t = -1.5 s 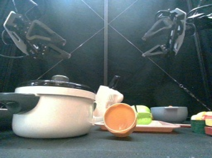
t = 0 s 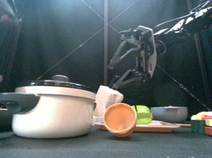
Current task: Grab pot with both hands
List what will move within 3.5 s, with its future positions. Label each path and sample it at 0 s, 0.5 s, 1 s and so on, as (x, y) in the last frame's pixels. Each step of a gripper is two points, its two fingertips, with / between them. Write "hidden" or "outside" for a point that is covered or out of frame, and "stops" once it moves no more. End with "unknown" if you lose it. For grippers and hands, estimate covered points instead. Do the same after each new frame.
white pot with black lid: (54, 108) (54, 108) (54, 108) (57, 108) (64, 106) (64, 106) (64, 105) (64, 104)
left gripper: (6, 18)/(1, 79) (12, 48)/(4, 91) (18, 74)/(8, 102) (24, 88)/(14, 106) (23, 92)/(13, 107) (22, 96)/(13, 109) (21, 95)/(13, 107) (21, 94)/(13, 105)
right gripper: (109, 67)/(113, 87) (100, 72)/(105, 91) (92, 78)/(99, 96) (91, 88)/(99, 104) (99, 82)/(104, 103) (107, 76)/(107, 91) (105, 79)/(107, 92) (103, 82)/(106, 93)

